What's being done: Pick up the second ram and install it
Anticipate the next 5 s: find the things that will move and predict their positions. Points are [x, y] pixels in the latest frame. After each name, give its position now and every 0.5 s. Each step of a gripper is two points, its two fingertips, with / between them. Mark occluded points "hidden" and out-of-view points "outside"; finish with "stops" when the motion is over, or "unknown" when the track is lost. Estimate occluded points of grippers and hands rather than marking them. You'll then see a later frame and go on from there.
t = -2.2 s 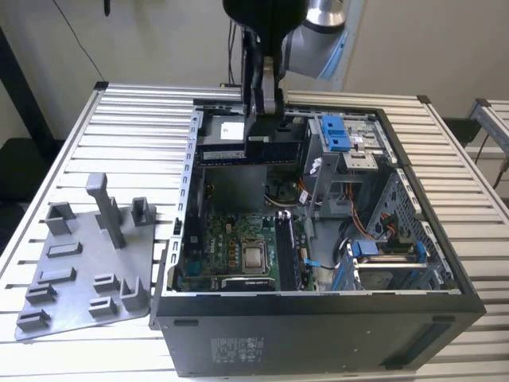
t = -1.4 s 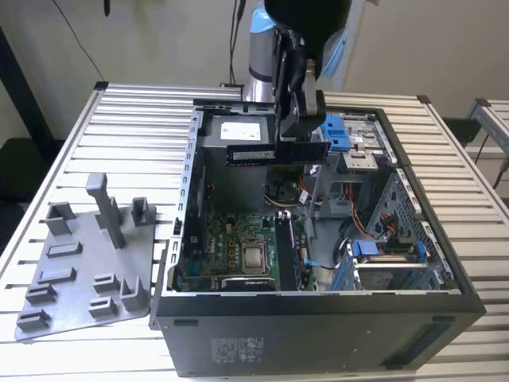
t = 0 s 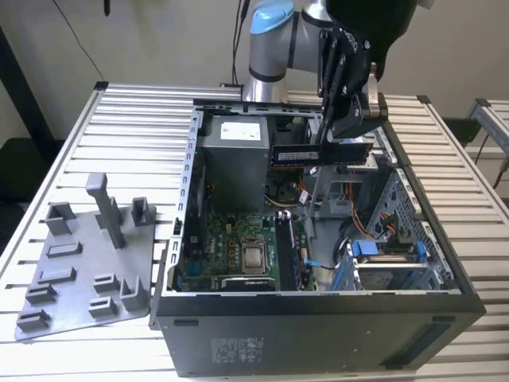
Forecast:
RAM stick: [321, 155] [318, 146] [315, 136] [312, 128] [312, 126] [311, 124] stops
black two-finger gripper: [328, 157]/[326, 152] [325, 147]/[323, 143] [321, 137]/[320, 133] [319, 129]/[317, 125] [318, 127]/[316, 123] [317, 125]/[315, 121] stops

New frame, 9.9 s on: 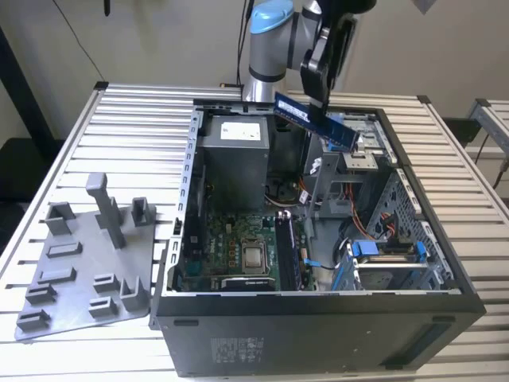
RAM stick: [316, 123] [316, 123] [316, 124] [316, 126] [317, 127] [317, 128] [316, 130] [316, 131] [315, 133] stops
black two-finger gripper: [315, 123]/[319, 119] [314, 123]/[319, 120] [314, 124]/[319, 121] [314, 125]/[319, 122] [314, 127]/[319, 123] [314, 128]/[319, 125] [314, 130]/[319, 127] [313, 131]/[319, 128] [313, 132]/[319, 130] stops

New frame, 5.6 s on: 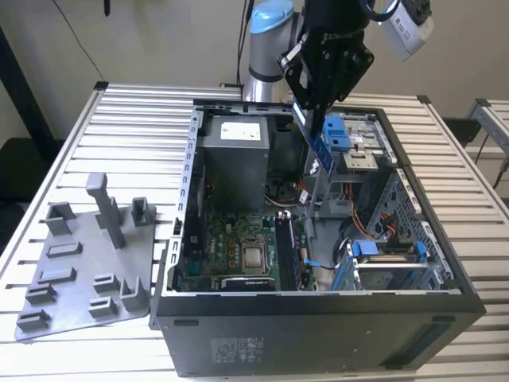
RAM stick: [313, 138] [313, 140] [313, 143] [313, 145] [313, 148] [312, 152] [310, 157] [309, 162] [308, 167] [306, 173] [305, 178]
black two-finger gripper: [312, 136]/[317, 135] [311, 138]/[317, 137] [311, 140]/[317, 139] [311, 142]/[317, 141] [311, 144]/[317, 144] [310, 149]/[315, 148] [309, 154]/[314, 153] [307, 158]/[313, 158] [306, 164]/[312, 163] [305, 170]/[310, 169] [303, 175]/[309, 174]

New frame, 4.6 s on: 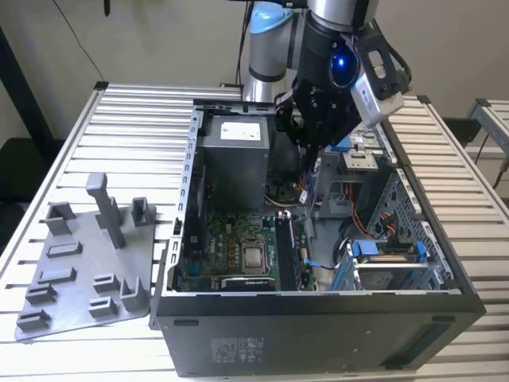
RAM stick: [306, 174] [305, 179] [304, 184] [302, 190] [300, 195] [297, 200] [296, 205] [295, 210] [294, 214] [293, 219] [293, 222]
black two-finger gripper: [305, 171]/[310, 170] [303, 176]/[309, 175] [301, 180]/[307, 179] [299, 185]/[305, 185] [297, 190]/[303, 190] [295, 195]/[301, 195] [294, 200]/[299, 199] [292, 205]/[298, 204] [291, 210]/[297, 209] [290, 214]/[296, 213] [289, 217]/[295, 216]

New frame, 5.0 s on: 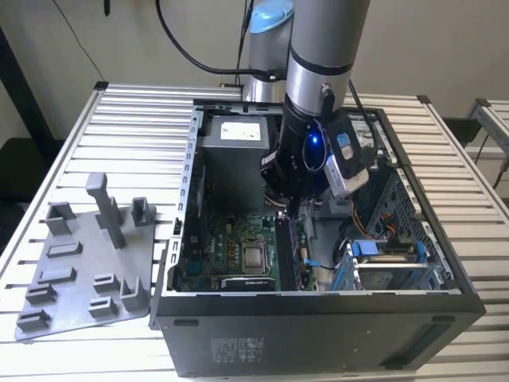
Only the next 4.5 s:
RAM stick: [293, 222] [292, 227] [291, 232] [290, 237] [288, 242] [286, 246] [286, 249] stops
black two-finger gripper: [289, 217]/[295, 216] [289, 222]/[294, 221] [288, 227]/[294, 226] [287, 232]/[293, 232] [285, 237]/[291, 236] [284, 241]/[289, 240] [284, 245]/[289, 244] [284, 247]/[289, 247] stops

